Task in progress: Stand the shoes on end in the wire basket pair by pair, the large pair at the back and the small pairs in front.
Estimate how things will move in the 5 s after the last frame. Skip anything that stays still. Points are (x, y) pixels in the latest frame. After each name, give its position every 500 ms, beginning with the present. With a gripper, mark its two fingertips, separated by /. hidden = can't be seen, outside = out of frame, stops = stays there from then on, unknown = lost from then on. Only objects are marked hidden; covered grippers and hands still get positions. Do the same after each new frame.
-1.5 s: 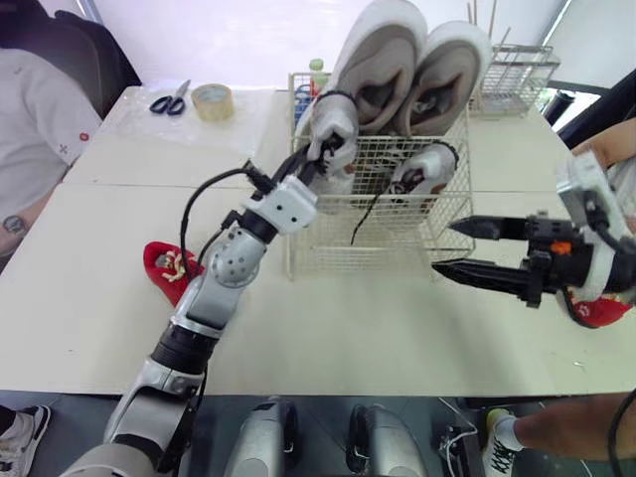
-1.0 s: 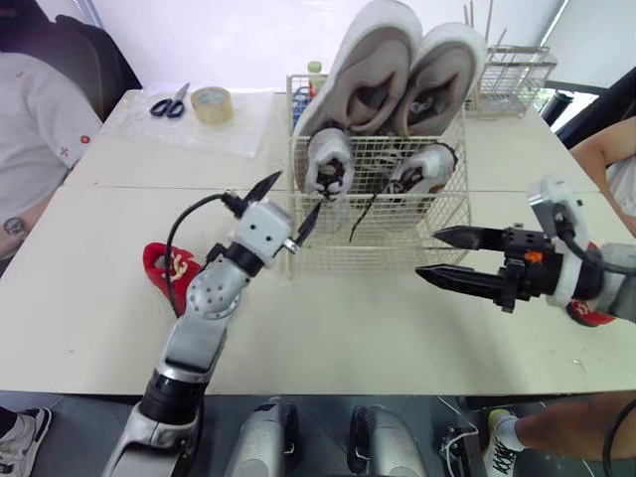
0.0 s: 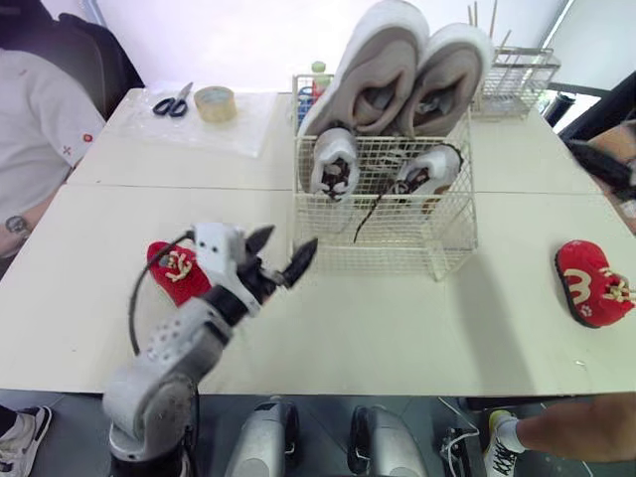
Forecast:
small white shoe: (334, 177) (342, 185) (351, 193) (354, 199) (340, 198) (338, 196) (330, 192) (316, 186) (312, 190) stops
white wire basket: (384, 184) (387, 191) (391, 198) (390, 203) (373, 201) (370, 199) (367, 197) (365, 194) (363, 194) (366, 196) (368, 198)
small red shoe: (596, 284) (600, 287) (604, 290) (603, 289) (585, 278) (580, 275) (580, 274) (585, 278) (585, 279) (587, 283) (592, 290)
small red shoe: (190, 283) (192, 286) (194, 288) (193, 291) (182, 295) (176, 297) (176, 297) (181, 294) stops
left gripper: (275, 226)/(318, 237) (274, 246)/(314, 266) (272, 266)/(310, 294) (269, 280)/(303, 315) (259, 271)/(285, 312) (254, 271)/(285, 317) (250, 272)/(283, 318) (253, 269)/(284, 315) (279, 253)/(301, 302) (318, 237)/(330, 293) (331, 254)/(340, 312)
right gripper: (561, 139)/(569, 151) (541, 192)/(569, 201) (521, 245)/(568, 252) (512, 267)/(555, 282) (525, 191)/(500, 246) (454, 212)/(466, 257) (434, 243)/(435, 258) (415, 251)/(412, 267) (450, 211)/(443, 245) (531, 175)/(523, 223) (558, 248)/(580, 278)

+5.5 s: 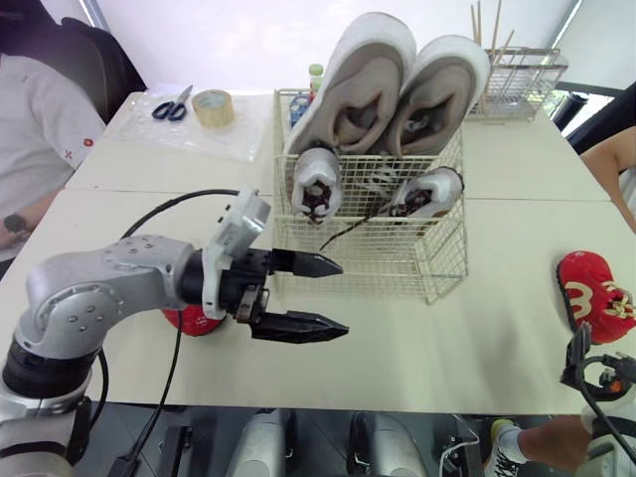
small white shoe: (316, 196) (316, 196) (306, 195) (305, 195) (299, 194) (290, 192) (297, 190) stops
white wire basket: (370, 200) (369, 199) (358, 198) (356, 198) (351, 198) (342, 196) (348, 193) stops
small red shoe: (597, 296) (595, 294) (582, 285) (582, 283) (583, 282) hidden hidden (293, 35) (283, 72) (283, 63) (180, 19)
small red shoe: (183, 292) (181, 292) (175, 295) (173, 295) (171, 297) (163, 301) (165, 297) stops
left gripper: (344, 270)/(350, 330) (329, 270)/(333, 326) (321, 273)/(328, 329) (322, 272)/(333, 328) (314, 257)/(330, 310) (259, 196)/(281, 238) (146, 122)/(170, 146) (154, 55)/(164, 55) (234, 80)/(248, 74) (224, 76)/(235, 80) (149, 13)/(145, 13)
right gripper: (585, 321)/(634, 333) (584, 307)/(634, 321) (568, 299)/(618, 308) (558, 281)/(604, 280) (561, 273)/(594, 268) outside outside (348, 18)/(338, 29) (338, 60)/(327, 73) (363, 48)/(345, 85) (357, 35)/(366, 24)

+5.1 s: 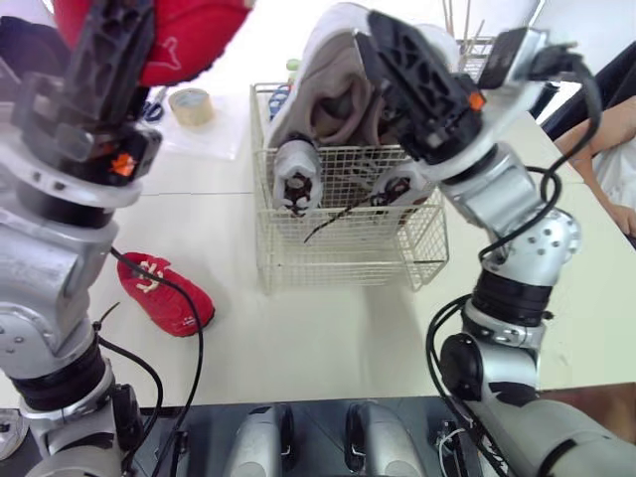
small red shoe: (159, 10) (202, 22) (245, 33) (288, 45) (331, 100) (374, 155) (417, 211) (413, 216) (416, 223) (424, 228) (422, 228)
left gripper: (134, 0)/(127, 0) (170, 22)/(170, 18) (205, 43)/(212, 36) (240, 65)/(254, 54) (248, 112)/(268, 109) (256, 159)/(281, 165) (264, 207)/(294, 221) (261, 201)/(289, 213) (257, 197)/(283, 208) (206, 167)/(230, 173) (108, 197)/(125, 194)
right gripper: (356, 33)/(370, 12) (356, 22)/(368, 8) (356, 11)/(367, 4) (356, 0)/(366, 0) (382, 61)/(385, 67) (409, 121)/(405, 134) (435, 182)/(424, 201) (445, 176)/(436, 206) (455, 169)/(449, 209) (443, 114)/(456, 174) (382, 99)/(427, 182)

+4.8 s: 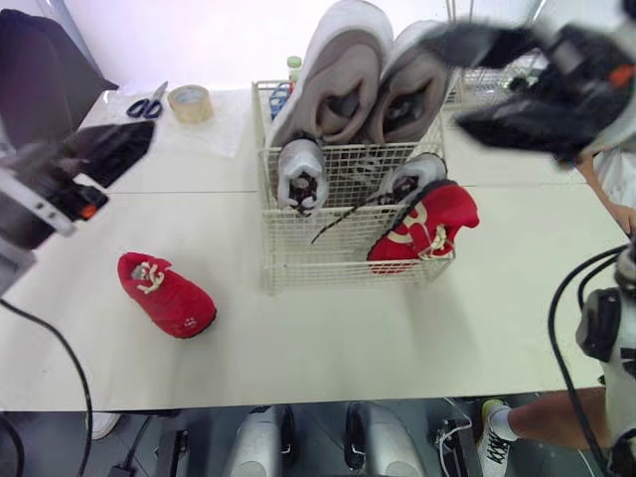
small white shoe: (302, 188) (302, 188) (296, 188) (296, 188) (299, 188) (309, 188) (328, 187) stops
white wire basket: (355, 191) (354, 191) (349, 191) (349, 191) (352, 191) (359, 190) (372, 189) stops
small red shoe: (422, 228) (422, 228) (416, 227) (416, 227) (419, 227) (426, 228) (438, 231) stops
small red shoe: (167, 295) (167, 295) (163, 297) (150, 305) (201, 206) (255, 150) (313, 158) (315, 175) (317, 192) (319, 209) (323, 221)
left gripper: (134, 124)/(155, 121) (70, 305)/(79, 302) (119, 276)/(133, 275) (128, 283)/(133, 290) (180, 168)/(187, 177) (236, 102)/(243, 112) (295, 108)/(303, 117) (294, 134)/(304, 142) (293, 159)/(305, 167) (287, 178)/(309, 194) (273, 189)/(315, 215)
right gripper: (417, 42)/(453, 121) (329, 186)/(387, 274) (339, 252)/(388, 328) (337, 242)/(377, 320) (351, 185)/(376, 254) (373, 163)/(384, 222) (405, 194)/(405, 243) (407, 197)/(407, 244) (409, 200)/(409, 244) (414, 207)/(412, 250) (411, 197)/(413, 243)

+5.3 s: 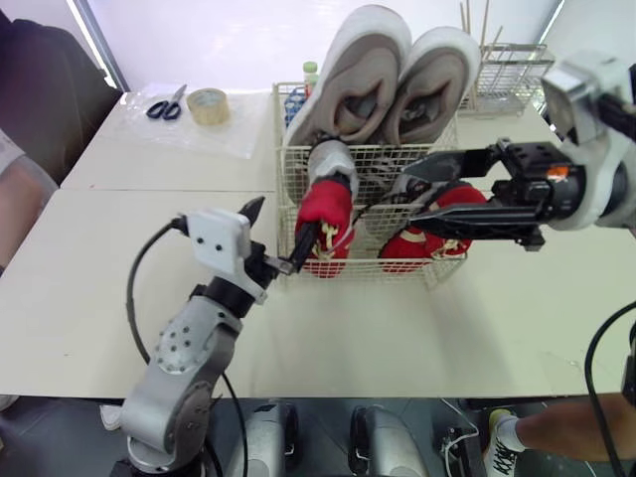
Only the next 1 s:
small red shoe: (325, 227) (308, 224) (294, 222)
left gripper: (264, 196)/(319, 220) (224, 228)/(269, 248) (192, 253)/(230, 271)
right gripper: (400, 170)/(407, 221) (430, 190)/(441, 232) (454, 207)/(467, 241)

